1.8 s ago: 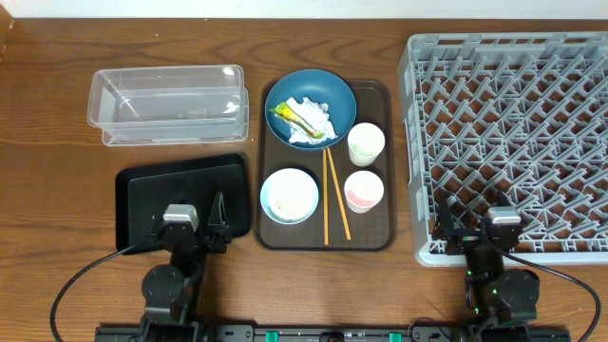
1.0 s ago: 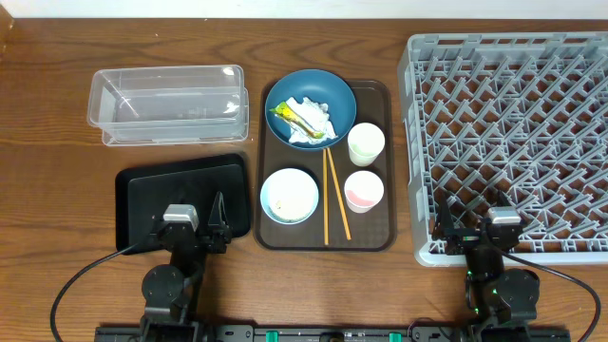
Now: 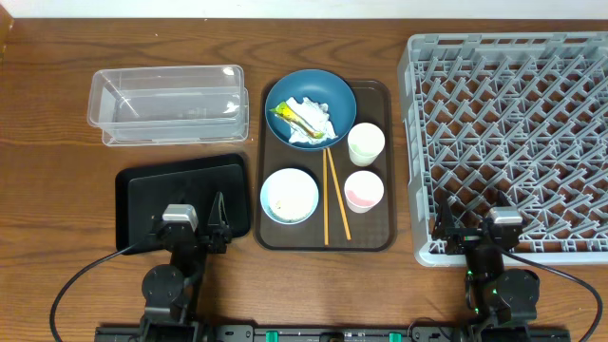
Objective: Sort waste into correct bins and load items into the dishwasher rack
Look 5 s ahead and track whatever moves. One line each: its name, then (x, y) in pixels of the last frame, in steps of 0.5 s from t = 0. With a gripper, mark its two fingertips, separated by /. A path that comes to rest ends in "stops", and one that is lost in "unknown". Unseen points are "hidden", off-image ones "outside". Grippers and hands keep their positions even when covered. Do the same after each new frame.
yellow snack wrapper: (296, 120) (296, 120) (296, 120) (296, 120) (296, 120) (294, 122) (291, 123) (295, 126) (284, 98) (225, 99) hidden
robot's left gripper: (186, 195)/(220, 195) (189, 195)/(222, 194) (198, 192)/(232, 189) (208, 182)/(240, 179) (234, 114)/(264, 109) (282, 123)/(309, 116) (285, 134)/(309, 125) (296, 132)/(297, 131) (276, 102)/(279, 101) (200, 87)/(204, 85) (209, 87)/(223, 81)
robot's right gripper: (443, 194)/(495, 193) (445, 193)/(498, 193) (439, 178)/(491, 178) (433, 176)/(483, 176) (433, 178)/(483, 178) (433, 179)/(483, 179) stops

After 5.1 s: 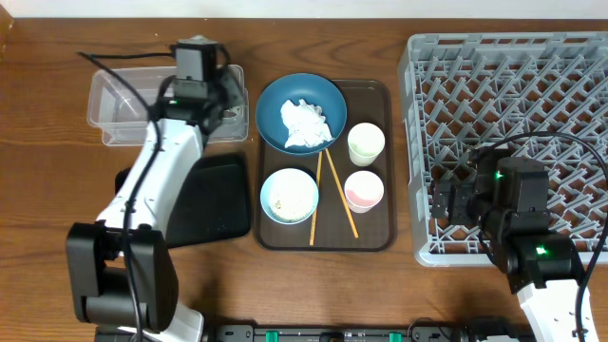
crumpled white napkin: (306, 123) (306, 123) (307, 124) (298, 121) (225, 87) (214, 110) (207, 107) stops
robot's left gripper: (223, 89)/(239, 82) (287, 110)/(311, 108) (310, 123)/(318, 123) (301, 116)/(302, 116) (216, 74)/(217, 73) (196, 88)/(208, 83) (227, 140)/(248, 136) (259, 151)/(281, 150) (295, 176)/(316, 177) (312, 195)/(320, 196) (313, 194)/(314, 194)

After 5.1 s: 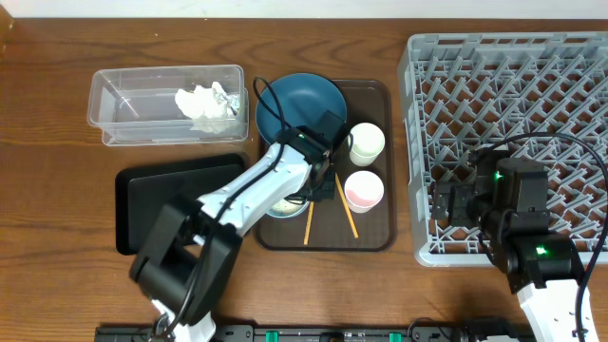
light blue bowl: (283, 191) (238, 179) (218, 175) (213, 175) (211, 176) (213, 176) (208, 172) (206, 168) (212, 167) (227, 166) (259, 180)
white rice: (284, 195) (239, 184) (215, 187) (207, 199) (202, 206) stops
robot's left gripper: (313, 192)/(314, 193) (270, 170)/(271, 170) (223, 169)/(224, 169) (207, 166)/(207, 165) (203, 157)/(202, 156) (202, 156)/(202, 155) (197, 152)/(197, 151) (196, 149)/(196, 148) (195, 149)/(195, 149) (217, 147)/(217, 147) (284, 173)/(285, 173)

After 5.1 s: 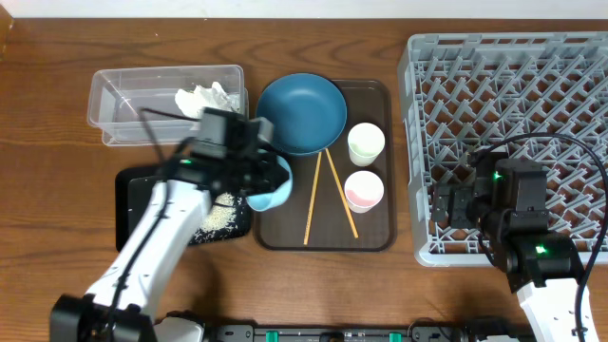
light blue bowl: (265, 183) (276, 187) (282, 188) stops
pale pink cup: (363, 192) (363, 192) (363, 192) (361, 193) (357, 194) (353, 189) (339, 147) (345, 148) (351, 155) (362, 164) (361, 164)
robot's left gripper: (290, 177)/(291, 177) (302, 189)/(308, 190) (301, 159)/(322, 162) (334, 170)/(354, 176) (343, 193)/(346, 194) (339, 183)/(340, 184) (311, 142)/(311, 142) (332, 152)/(332, 152) (338, 157)/(338, 157) (348, 166)/(349, 166) (348, 166)/(349, 165)
robot's right gripper: (432, 188)/(482, 189) (432, 188)/(482, 189) (432, 188)/(482, 189) (432, 188)/(482, 189) (432, 188)/(482, 189) (432, 187)/(482, 187) (402, 186)/(444, 174) (371, 194)/(391, 167) (355, 190)/(366, 147) (356, 184)/(365, 148) (356, 183)/(364, 152)

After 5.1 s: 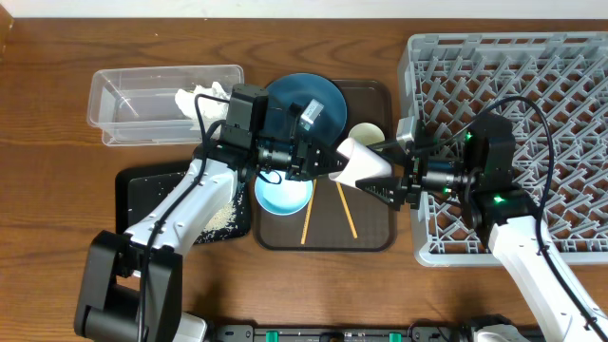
pale pink cup: (361, 164) (357, 162) (356, 161) (362, 158) (411, 137) (497, 129) (598, 157) (601, 175) (605, 192) (603, 201) (600, 204)
robot's left gripper: (347, 167)/(350, 165) (348, 166)/(349, 165) (347, 166)/(349, 164) (339, 164)/(344, 162) (277, 170)/(284, 168) (257, 162)/(266, 160) (256, 163)/(266, 161) (256, 164)/(266, 161) (255, 164)/(266, 162) (254, 166)/(267, 163) (254, 158)/(270, 155)
robot's right gripper: (356, 182)/(364, 152) (356, 187)/(365, 152) (357, 180)/(363, 156) (359, 181)/(368, 162) (399, 150)/(418, 143) (501, 135)/(529, 144) (597, 153)/outside outside outside outside (600, 157)/outside

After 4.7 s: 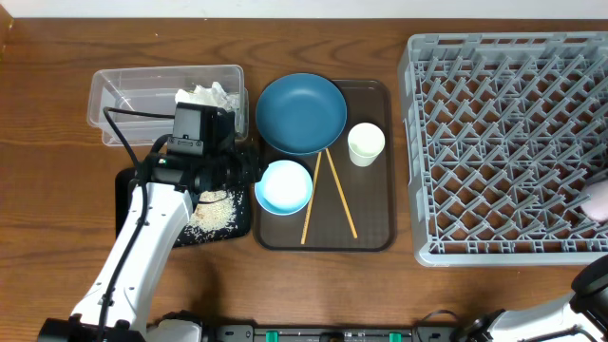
pale green cup: (366, 143) (366, 143) (366, 143) (366, 143) (353, 143) (340, 143) (337, 127) (346, 128) (349, 132) (350, 133) (360, 138)
robot's left gripper: (254, 166)/(267, 163) (263, 147)/(282, 145) (308, 113)/(331, 116) (338, 139)/(360, 144) (341, 162)/(343, 163) (324, 142)/(325, 142) (315, 123)/(315, 123) (332, 134)/(332, 134) (335, 136)/(336, 136) (336, 138)/(337, 138) (310, 148)/(321, 145)
robot's right gripper: outside (573, 139)/(602, 171) (504, 114)/(543, 133) (491, 115)/(535, 131) (491, 115)/(536, 131) (483, 121)/(528, 133) (403, 150)/(425, 139) (362, 159)/(366, 130) (360, 155)/(353, 121) (354, 150)/(349, 127) (350, 144)/(356, 128)

